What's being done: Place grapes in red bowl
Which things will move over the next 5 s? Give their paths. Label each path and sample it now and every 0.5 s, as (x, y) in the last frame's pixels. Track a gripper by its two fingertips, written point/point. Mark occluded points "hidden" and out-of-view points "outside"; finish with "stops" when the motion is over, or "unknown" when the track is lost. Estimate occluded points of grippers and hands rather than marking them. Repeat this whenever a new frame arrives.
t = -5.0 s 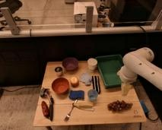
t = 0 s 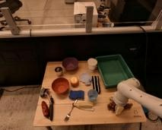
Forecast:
bunch of red grapes: (119, 106) (118, 105) (117, 103) (116, 101) (115, 100) (113, 98) (112, 96) (111, 95) (110, 93) (108, 91) (107, 90)
robot gripper: (117, 115)/(112, 102) (116, 113)/(111, 100) (115, 111)/(110, 99) (114, 109)/(109, 98) (113, 107)/(108, 96) (111, 105)/(107, 95) (110, 103)/(106, 94) (109, 101)/(105, 92) (108, 99)/(105, 91) (107, 97)/(104, 90) (106, 95)/(103, 88)

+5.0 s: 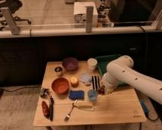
bunch of red grapes: (107, 90) (104, 87) (101, 84) (98, 81) (94, 78) (91, 75) (88, 72) (85, 69) (82, 66) (78, 64) (75, 61)
robot gripper: (106, 95)/(103, 88) (103, 92)/(100, 85) (100, 89)/(97, 83) (97, 86)/(94, 80) (94, 83)/(90, 77) (91, 80)/(87, 74) (88, 77)/(84, 71) (85, 74)/(81, 69) (82, 71)/(78, 66) (79, 68)/(75, 63) (76, 66)/(72, 60)

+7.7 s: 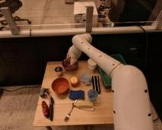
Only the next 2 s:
bunch of red grapes: (70, 61) (70, 61) (69, 62) (67, 65) (65, 67)
robot gripper: (71, 65)/(67, 59) (71, 65)/(67, 60) (70, 66)/(66, 60) (66, 69)/(63, 64) (64, 71)/(61, 66)

